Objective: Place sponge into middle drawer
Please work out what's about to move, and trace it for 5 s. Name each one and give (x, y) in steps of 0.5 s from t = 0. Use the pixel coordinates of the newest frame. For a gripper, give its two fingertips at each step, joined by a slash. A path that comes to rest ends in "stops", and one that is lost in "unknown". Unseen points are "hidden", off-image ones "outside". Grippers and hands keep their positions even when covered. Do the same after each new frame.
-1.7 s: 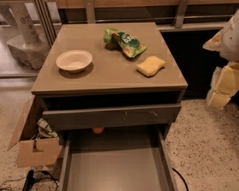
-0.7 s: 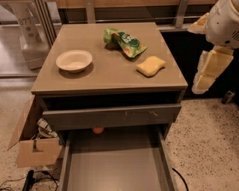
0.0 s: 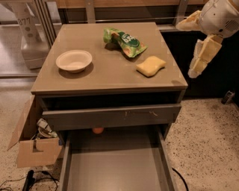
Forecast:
robot gripper: (177, 27)/(191, 76) (177, 21)/(190, 68) (176, 21)/(187, 66) (174, 24)/(183, 66) (172, 29)/(180, 67) (170, 35)/(177, 69) (166, 39)/(172, 71) (162, 43)/(168, 74) (158, 48)/(165, 80) (150, 51)/(158, 83) (146, 55)/(153, 83)

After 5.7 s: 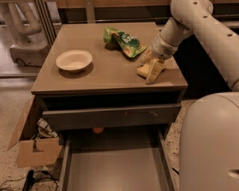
yellow sponge: (151, 70) (151, 70) (151, 70) (150, 69) (150, 69) (153, 65) (164, 65) (171, 75) (179, 85) (175, 89) (165, 100)
robot gripper: (142, 62)/(148, 82) (142, 63)/(147, 82) (142, 63)/(146, 81) (141, 63)/(146, 81) (141, 63)/(146, 81) (144, 59)/(150, 76) (152, 59)/(159, 76) (160, 69)/(168, 87) (168, 78)/(177, 98) (166, 82)/(172, 103) (157, 91)/(159, 113)

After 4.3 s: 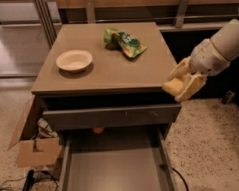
yellow sponge: (179, 86) (168, 96) (158, 107) (148, 117) (138, 128) (128, 136) (121, 143) (118, 148) (116, 153) (113, 158) (114, 162)
robot gripper: (168, 79)/(177, 99) (160, 88)/(163, 110) (151, 98)/(152, 120) (142, 108)/(142, 130) (133, 119)/(132, 140) (124, 127)/(121, 146) (119, 135)/(114, 153) (117, 140)/(111, 157) (114, 144)/(108, 162) (112, 150)/(106, 168) (114, 154)/(107, 171)

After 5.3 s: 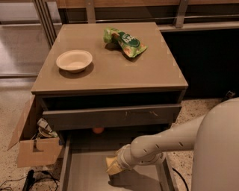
yellow sponge: (114, 163) (109, 167) (107, 167) (111, 167) (111, 167) (111, 167) (112, 167) (113, 166) (113, 166) (113, 165) (114, 164)
robot gripper: (115, 155)/(108, 172) (108, 158)/(103, 176) (105, 159)/(101, 176) (108, 160)/(104, 176) (109, 159)/(104, 176) (109, 159)/(105, 176) (110, 159)/(106, 176) (111, 159)/(106, 175) (111, 159)/(107, 175) (112, 158)/(107, 174) (113, 156)/(107, 173)

